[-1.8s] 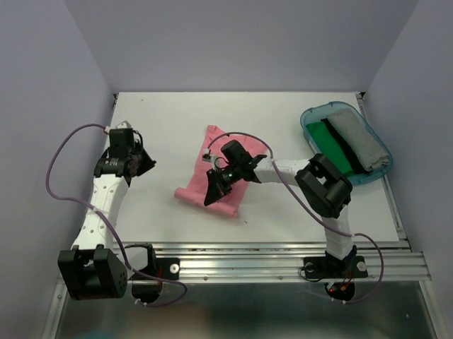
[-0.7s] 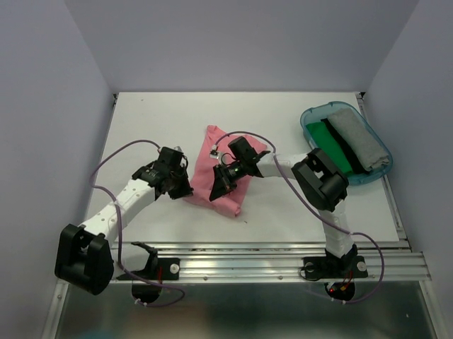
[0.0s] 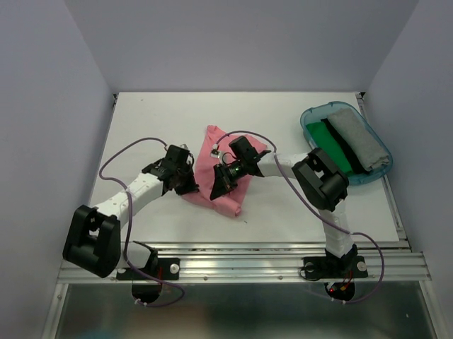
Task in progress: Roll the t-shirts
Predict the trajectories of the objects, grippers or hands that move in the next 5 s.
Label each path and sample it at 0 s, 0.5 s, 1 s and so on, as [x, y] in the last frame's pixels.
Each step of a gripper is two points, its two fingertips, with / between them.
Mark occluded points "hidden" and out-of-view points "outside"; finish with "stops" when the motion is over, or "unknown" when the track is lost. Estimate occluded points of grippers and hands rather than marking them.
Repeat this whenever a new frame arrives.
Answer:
robot's left gripper: [197, 190]/[197, 190] [200, 189]/[200, 189] [201, 185]/[201, 185] [202, 184]/[202, 184] [200, 183]/[200, 183] [196, 169]/[196, 169] [194, 189]/[194, 189] [184, 164]/[184, 164] [154, 156]/[154, 156] [156, 160]/[156, 160] [156, 160]/[156, 160]
robot's right gripper: [210, 199]/[211, 199] [209, 192]/[216, 190] [225, 198]/[234, 195] [231, 190]/[231, 190] [235, 201]/[235, 201] [231, 194]/[231, 194] [221, 200]/[221, 200] [217, 195]/[225, 189] [206, 211]/[215, 195] [212, 197]/[212, 196] [200, 209]/[200, 209]

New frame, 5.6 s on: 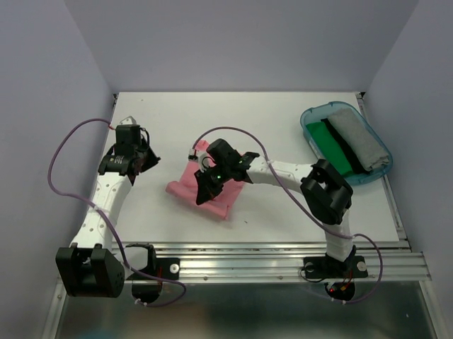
robot's left gripper: [155, 160]/[155, 160] [160, 168]/[160, 168] [181, 191]/[181, 191] [189, 199]/[189, 199] [195, 193]/[195, 193] [196, 189]/[196, 189] [193, 189]/[193, 189] [192, 189]/[192, 189] [191, 188]/[191, 188] [189, 188]/[189, 188] [186, 182]/[186, 182]
robot's right gripper: [196, 204]/[196, 204] [200, 206]/[200, 206] [203, 205]/[203, 205] [204, 204]/[204, 204] [204, 203]/[204, 203] [203, 201]/[208, 200] [213, 203]/[223, 198] [216, 215]/[226, 209] [219, 215]/[220, 214] [220, 218]/[221, 217] [223, 218]/[223, 218]

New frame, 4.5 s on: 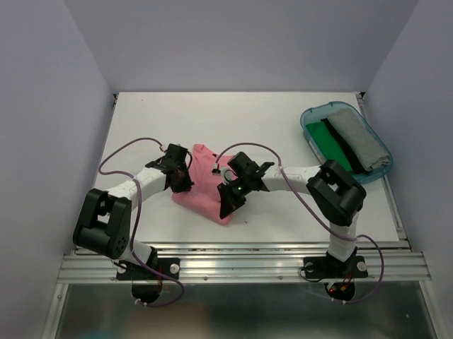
robot's left gripper: [189, 188]/[189, 188] [186, 182]/[186, 182] [198, 193]/[198, 193] [200, 194]/[200, 194] [200, 191]/[200, 191] [196, 184]/[196, 184] [197, 201]/[197, 201] [195, 189]/[195, 189] [188, 195]/[188, 195] [178, 182]/[178, 182] [179, 188]/[179, 188]
robot's right gripper: [221, 218]/[221, 217] [223, 218]/[223, 218] [221, 214]/[222, 214] [220, 210]/[227, 206] [228, 197]/[228, 197] [213, 203]/[213, 203] [212, 201]/[212, 201] [209, 203]/[209, 203] [213, 209]/[213, 209] [219, 206]/[219, 206] [226, 212]/[226, 212]

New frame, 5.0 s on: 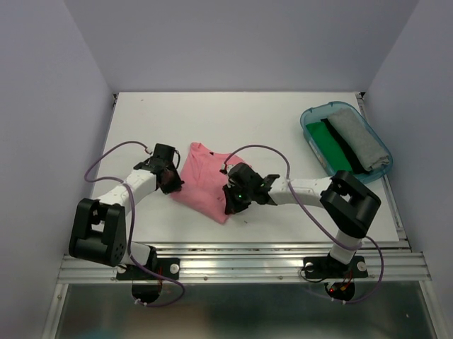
pink t-shirt: [210, 182] [210, 182] [210, 182] [210, 182] [210, 180] [210, 178] [206, 186] [205, 191] stops
robot's left gripper: [179, 188]/[179, 188] [162, 155]/[168, 153] [127, 157]/[135, 152] [129, 158]/[137, 153] [131, 160]/[138, 155] [133, 162]/[141, 158] [137, 162]/[144, 158] [156, 174]/[156, 174] [181, 191]/[181, 191] [187, 195]/[187, 195] [189, 193]/[189, 193]
robot's right gripper: [226, 212]/[226, 212] [210, 197]/[217, 192] [199, 213]/[207, 199] [196, 212]/[203, 198] [195, 204]/[196, 202] [198, 194]/[198, 194] [195, 205]/[195, 205] [197, 208]/[197, 208] [199, 207]/[199, 207] [199, 205]/[199, 205] [198, 203]/[205, 201]

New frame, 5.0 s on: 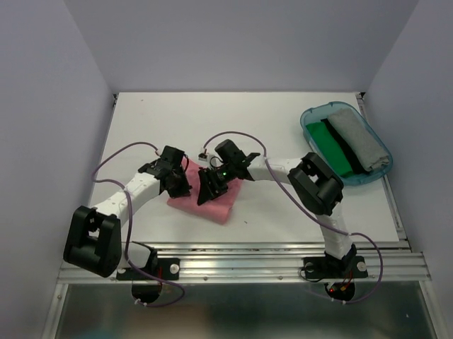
robot's left gripper: [189, 193]/[189, 193] [189, 192]/[189, 192] [189, 193]/[189, 193] [187, 192]/[187, 192] [186, 192]/[186, 192] [186, 192]/[186, 192] [185, 192]/[185, 192] [181, 186]/[181, 186] [199, 194]/[199, 194] [203, 202]/[203, 202] [195, 169]/[195, 169]
robot's right gripper: [198, 203]/[205, 201] [211, 204]/[221, 198] [212, 217]/[219, 211] [214, 216]/[215, 216] [220, 211]/[221, 211] [223, 200]/[230, 195] [220, 210]/[220, 210] [221, 213]/[221, 213] [221, 213]/[221, 213] [223, 209]/[223, 209] [220, 201]/[222, 200]

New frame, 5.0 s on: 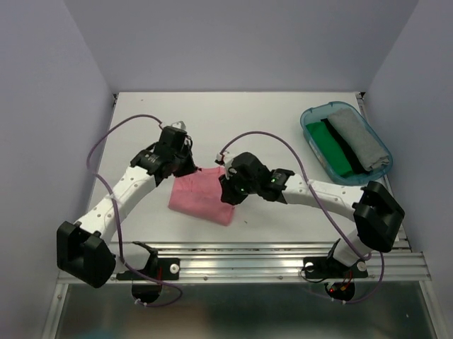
pink t-shirt: [205, 193] [205, 193] [205, 193] [205, 193] [205, 191] [204, 189] [200, 198] [198, 201] stops
robot's left gripper: [195, 169]/[195, 169] [157, 163]/[160, 162] [145, 159]/[148, 157] [146, 160]/[148, 159] [147, 160]/[149, 159] [148, 162]/[150, 161] [148, 162]/[150, 161] [152, 167]/[153, 166] [165, 186]/[165, 186] [181, 192]/[181, 192] [179, 193]/[179, 193]
robot's right gripper: [220, 201]/[222, 200] [200, 213]/[210, 196] [199, 220]/[206, 203] [199, 216]/[205, 203] [202, 209]/[203, 207] [200, 209]/[201, 207] [197, 210]/[198, 209] [196, 211]/[197, 210] [199, 208]/[200, 208] stops

